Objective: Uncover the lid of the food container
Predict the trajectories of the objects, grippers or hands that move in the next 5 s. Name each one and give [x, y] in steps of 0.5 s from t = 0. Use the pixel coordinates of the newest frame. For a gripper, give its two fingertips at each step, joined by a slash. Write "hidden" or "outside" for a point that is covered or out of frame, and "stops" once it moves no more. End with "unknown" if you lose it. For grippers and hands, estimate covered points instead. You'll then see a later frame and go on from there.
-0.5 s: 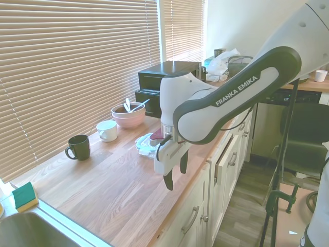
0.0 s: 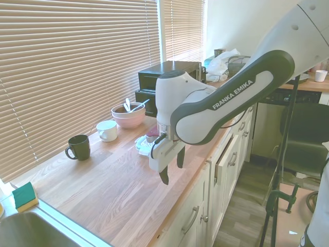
gripper: [180, 168]/[167, 182] [165, 155]/[152, 171] [153, 143]/[142, 161] [149, 141]/[142, 160] [149, 143]/[145, 162] [144, 140]/[140, 158] [145, 140]/[141, 158] [144, 143]/[142, 154] [143, 146]/[142, 151] [141, 143]/[141, 143] [140, 122]/[140, 122]

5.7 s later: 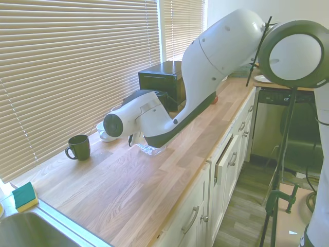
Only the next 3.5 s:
clear container lid with teal rim: hidden hidden [137, 123] [128, 142] [120, 163] [122, 177] [126, 182] [130, 183]
gripper: [149, 116]/[149, 116] [143, 104]/[143, 104] [119, 104]/[119, 104] [112, 122]/[112, 122] [118, 145]/[118, 145] [128, 157]/[128, 157] [135, 164]/[135, 164] [138, 165]/[138, 165]

